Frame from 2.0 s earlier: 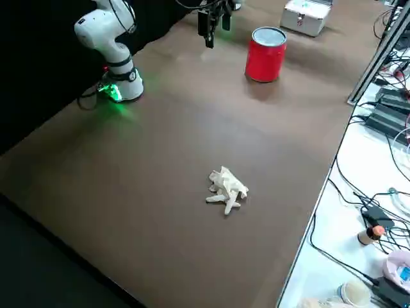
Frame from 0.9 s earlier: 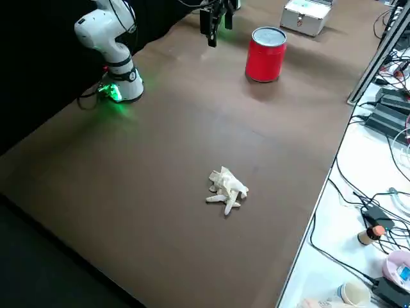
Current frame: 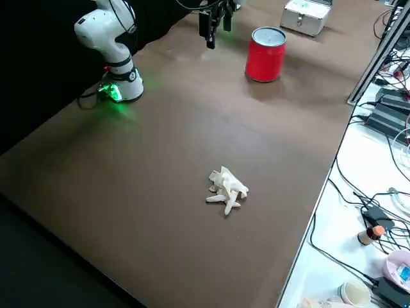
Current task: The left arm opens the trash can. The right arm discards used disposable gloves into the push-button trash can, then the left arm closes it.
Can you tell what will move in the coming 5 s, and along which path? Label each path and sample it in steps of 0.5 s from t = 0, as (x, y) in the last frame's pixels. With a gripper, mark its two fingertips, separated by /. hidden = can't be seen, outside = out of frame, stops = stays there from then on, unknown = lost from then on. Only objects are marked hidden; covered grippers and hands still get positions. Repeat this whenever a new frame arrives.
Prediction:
grey lid of red trash can: (269, 37) (269, 37) (269, 37) (269, 37) (269, 37) (269, 37) (269, 37) (270, 35) (272, 31) (274, 28) (274, 28)
left gripper: (211, 48)/(227, 30) (210, 50)/(227, 32) (209, 51)/(226, 34) (210, 52)/(226, 35) (210, 53)/(226, 35) (210, 53)/(226, 36) (210, 53)/(226, 36) (212, 66)/(228, 49) (214, 83)/(230, 66) (216, 101)/(232, 83) (225, 162)/(236, 144)
right gripper: outside outside (282, 17)/(284, 18) (277, 26)/(279, 26) (271, 34)/(274, 35) (267, 42)/(269, 42) (267, 42)/(270, 43) outside outside outside outside

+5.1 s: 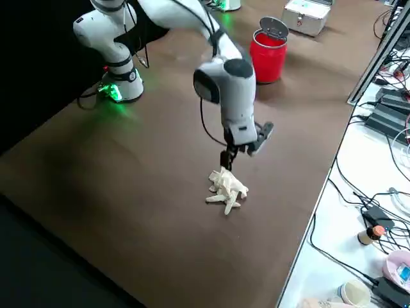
white disposable gloves: (227, 189) (227, 189) (227, 189) (227, 188) (226, 188) (226, 187) (226, 182) (233, 160) (243, 126) (251, 97) (258, 72)
left gripper: (226, 171)/(236, 152) (227, 183)/(235, 164) (227, 196)/(234, 176) (227, 204)/(232, 186) (226, 202)/(229, 190) (224, 200)/(226, 195) (226, 193)/(228, 188) (231, 168)/(233, 163) (240, 131)/(242, 127) (247, 100)/(250, 95) (255, 74)/(257, 70)

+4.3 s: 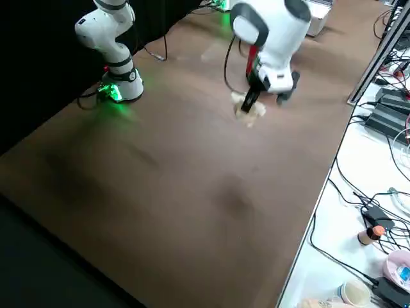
white disposable gloves: (248, 108) (255, 84) (262, 59) (268, 35) (269, 36) (269, 37) hidden hidden hidden hidden hidden
left gripper: (244, 112)/(247, 107) (251, 86)/(254, 82) (258, 60)/(261, 57) (265, 37)/(267, 33) (263, 37)/(265, 34) (262, 38)/(264, 35) (262, 42)/(264, 39) (261, 43)/(267, 36) (262, 45)/(271, 33) (264, 47)/(275, 32) (256, 42)/(268, 27)

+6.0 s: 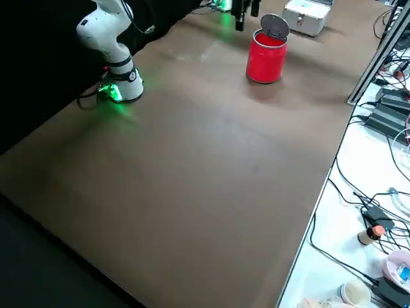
grey lid of red trash can: (274, 26) (274, 26) (274, 26) (274, 26) (274, 27) (274, 29) (273, 31) (271, 35) stops
left gripper: (240, 30)/(254, 16) (233, 27)/(249, 13) (226, 24)/(243, 10) (220, 21)/(238, 8) stops
right gripper: outside outside outside (292, 10)/(294, 11) (285, 19)/(287, 20) (279, 25)/(281, 26) (275, 30)/(277, 30) (272, 35)/(274, 36) (270, 39)/(272, 40) stops

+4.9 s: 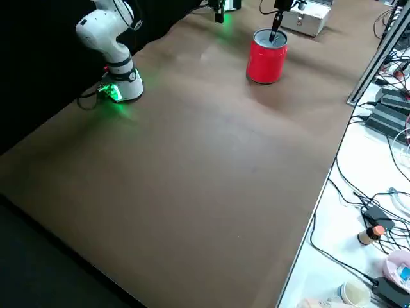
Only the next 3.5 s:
right gripper: (270, 40)/(272, 41) (273, 37)/(276, 38) (277, 33)/(280, 34) outside outside outside outside outside

